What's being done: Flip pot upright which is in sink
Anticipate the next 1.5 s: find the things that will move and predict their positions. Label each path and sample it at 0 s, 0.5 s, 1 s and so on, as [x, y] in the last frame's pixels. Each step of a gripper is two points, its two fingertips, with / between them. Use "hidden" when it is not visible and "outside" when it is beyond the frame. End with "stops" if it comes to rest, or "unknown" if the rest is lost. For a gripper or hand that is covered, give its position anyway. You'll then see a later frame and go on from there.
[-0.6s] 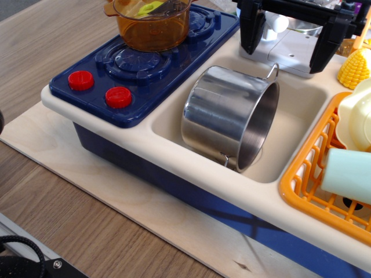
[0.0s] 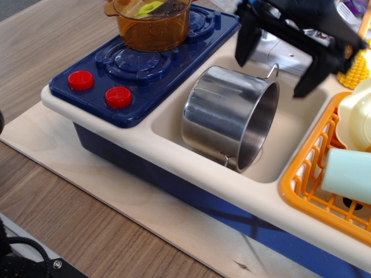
stainless steel pot: [231, 118] [231, 118] [226, 110] [249, 115]
black robot gripper: [241, 65]/[296, 97] [223, 75]/[265, 116] [210, 73]/[237, 97] [216, 80]/[230, 87]

